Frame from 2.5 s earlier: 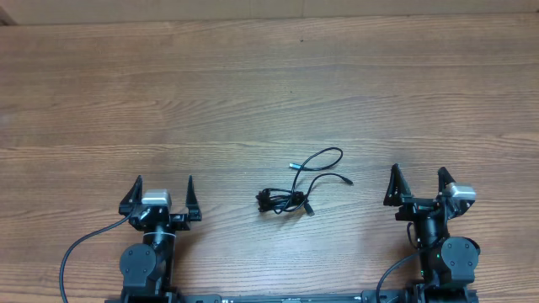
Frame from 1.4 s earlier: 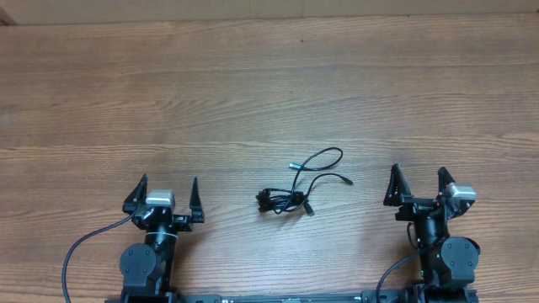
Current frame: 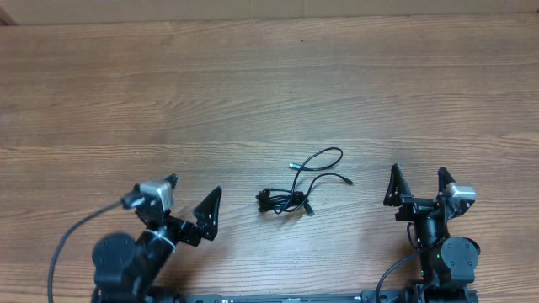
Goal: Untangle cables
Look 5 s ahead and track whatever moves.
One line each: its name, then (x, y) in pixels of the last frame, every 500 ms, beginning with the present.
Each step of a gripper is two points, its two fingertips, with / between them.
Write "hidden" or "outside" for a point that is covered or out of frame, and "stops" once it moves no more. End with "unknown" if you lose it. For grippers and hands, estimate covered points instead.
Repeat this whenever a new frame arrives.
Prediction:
black cable with silver plugs: (298, 183) (298, 183) (298, 183) (298, 183) (298, 186) (297, 188) (292, 169) (276, 178) (263, 185) stops
black USB cable: (293, 195) (293, 195) (293, 195) (293, 195) (294, 197) (299, 197) (307, 175) (290, 185) (276, 193) stops
black USB cable: (283, 201) (283, 201) (283, 201) (283, 201) (284, 202) (289, 200) (298, 174) (283, 186) (270, 196) stops
robot's left gripper: (178, 177)/(219, 188) (210, 163)/(242, 174) (212, 202)/(232, 180) (237, 221)/(259, 183) (266, 227)/(288, 194) (274, 198)/(275, 197) (273, 153)/(295, 146) (271, 158)/(272, 158) (218, 200)/(247, 189) (227, 178)/(258, 171) (230, 193)/(262, 187)

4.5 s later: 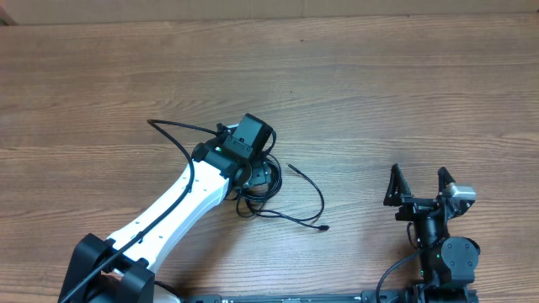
black cable with silver plugs: (261, 183) (261, 184) (263, 186) (270, 187) (273, 185) (274, 185) (274, 185) (274, 185) (278, 183) (278, 183) (272, 187)
black USB cable: (275, 194) (275, 195) (276, 196) (280, 197) (278, 201) (277, 202) (277, 202) (277, 203) (286, 203) (294, 201) (294, 197)
black USB cable: (269, 197) (269, 197) (269, 200) (272, 201) (271, 204) (270, 205) (270, 205) (270, 205) (279, 204) (286, 202) (286, 200)
robot's left gripper: (227, 178)/(258, 171) (230, 193)/(262, 187) (234, 199)/(264, 193) (251, 192)/(252, 192) (245, 178)/(268, 173) (256, 153)/(273, 156) (267, 148)/(287, 168) (270, 159)/(276, 165) (272, 161)/(272, 161) (264, 173)/(265, 173) (252, 181)/(252, 181)

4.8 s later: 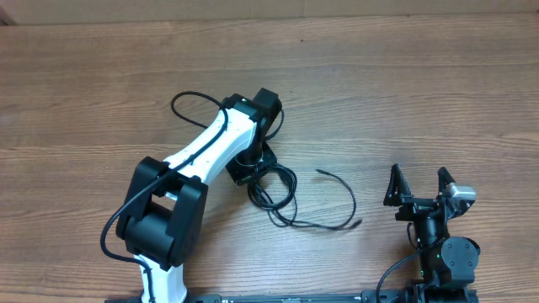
black cable with silver plugs: (272, 187) (271, 186) (272, 189) (272, 193) (270, 192) (269, 194) (269, 198) (275, 195) (288, 188) (304, 180) (317, 163)
black USB cable: (294, 198) (293, 196) (292, 197) (292, 200) (290, 200) (289, 201) (288, 205) (294, 202) (308, 195) (323, 186) (334, 177)
black USB cable: (286, 200) (286, 199) (286, 200) (286, 204) (284, 203) (283, 205) (284, 208) (289, 205) (301, 197) (316, 189) (328, 179)
robot's left gripper: (252, 181)/(253, 181) (252, 181)/(252, 181) (250, 183)/(251, 183) (255, 188)/(255, 188) (253, 188)/(253, 188) (250, 192)/(251, 192) (257, 192)/(257, 192) (269, 182)/(269, 181) (283, 172)/(283, 172) (306, 160)/(306, 159) (319, 140)/(319, 140)
robot's right gripper: (398, 167)/(440, 170) (398, 167)/(440, 170) (398, 167)/(440, 170) (398, 167)/(440, 170) (398, 167)/(440, 170) (398, 167)/(440, 170) (398, 167)/(440, 170) (381, 171)/(411, 167) (355, 195)/(359, 193) (355, 194)/(355, 198) (339, 195)/(340, 208)

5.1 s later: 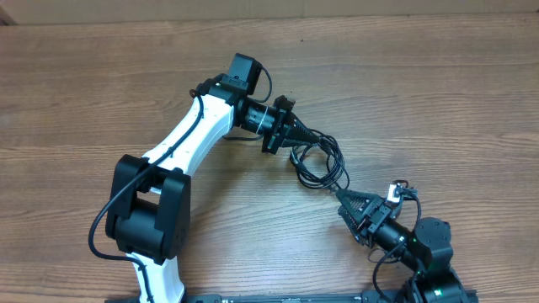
black cable with silver plugs: (319, 160) (319, 167) (321, 164) (324, 163) (341, 161) (341, 163) (306, 169) (298, 155) (290, 142) (284, 123) (275, 89)
black USB cable: (336, 175) (338, 182) (342, 178) (345, 177) (359, 174) (359, 181) (324, 198) (313, 189) (301, 180) (294, 177) (291, 164)
black USB cable: (330, 177) (331, 183) (334, 179) (338, 177) (354, 174) (352, 180) (317, 196) (307, 190) (297, 185) (289, 183) (286, 168)
robot's left gripper: (319, 140)/(319, 140) (324, 144)/(324, 143) (327, 146)/(328, 145) (318, 140)/(318, 140) (253, 155)/(253, 155) (243, 140)/(259, 132) (282, 134)/(299, 134) (319, 146)/(321, 148) (277, 109)/(277, 109) (268, 68)/(268, 68) (267, 13)/(267, 13)
robot's right gripper: (338, 193)/(341, 208) (339, 185)/(344, 196) (333, 187)/(336, 194) (328, 181)/(328, 181) (366, 150)/(366, 150) (345, 158)/(345, 158) (322, 168)/(322, 168) (325, 164)/(325, 164) (321, 165)/(322, 167) (324, 177)/(341, 190) (316, 160)/(332, 165)

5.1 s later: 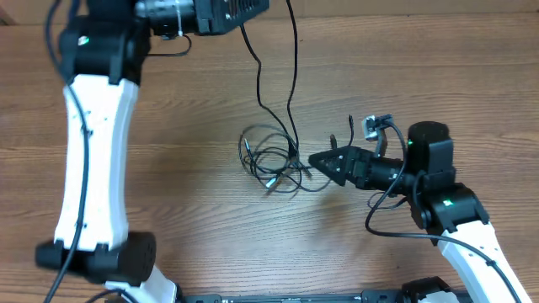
black cable with silver plugs: (273, 80) (277, 57) (281, 55) (212, 61) (90, 70) (76, 81) (79, 93) (80, 100) (80, 103) stops
robot's left gripper: (265, 1)/(265, 1) outside outside (108, 0)/(108, 0) outside (1, 9)/(1, 9) (43, 88)/(55, 79) (9, 49)/(44, 21) (59, 73)/(88, 43) (202, 75)/(241, 66) (250, 102)/(291, 107)
robot's right gripper: (311, 160)/(329, 163) (283, 143)/(315, 148) (327, 153)/(358, 168) (367, 147)/(399, 167) (346, 157)/(379, 171) (340, 168)/(372, 183) (337, 166)/(368, 182) (337, 166)/(368, 181) (336, 167)/(366, 182) (350, 157)/(384, 174) (384, 167)/(417, 191)

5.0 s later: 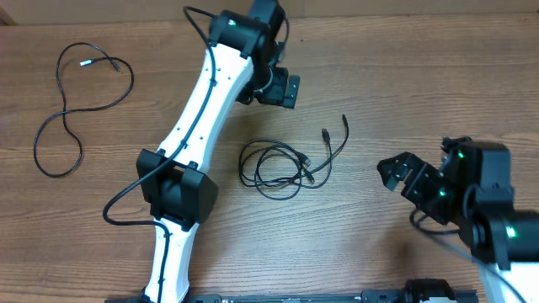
black USB cable: (291, 164) (291, 164) (291, 164) (291, 164) (291, 164) (291, 164) (291, 163) (295, 158) (303, 143) (314, 110) (318, 88)
black USB cable: (286, 169) (286, 169) (286, 169) (286, 169) (286, 169) (286, 169) (287, 169) (292, 168) (298, 161) (303, 139) (296, 136)
robot's left gripper: (249, 101)/(291, 106) (249, 111)/(290, 119) (225, 100)/(273, 107) (231, 145)/(269, 153) (236, 142)/(265, 152) (236, 142)/(258, 148) (249, 149)/(253, 151) (253, 141)/(254, 141) (272, 113)/(273, 113) (301, 74)/(302, 74) (309, 45)/(309, 45)
robot's right gripper: (383, 167)/(416, 190) (394, 173)/(428, 198) (395, 171)/(429, 197) (395, 171)/(429, 196) (395, 171)/(429, 196) (395, 170)/(429, 196) (395, 170)/(429, 196) (395, 170)/(429, 196) (379, 169)/(409, 191) (336, 162)/(356, 178) (305, 137)/(324, 154)

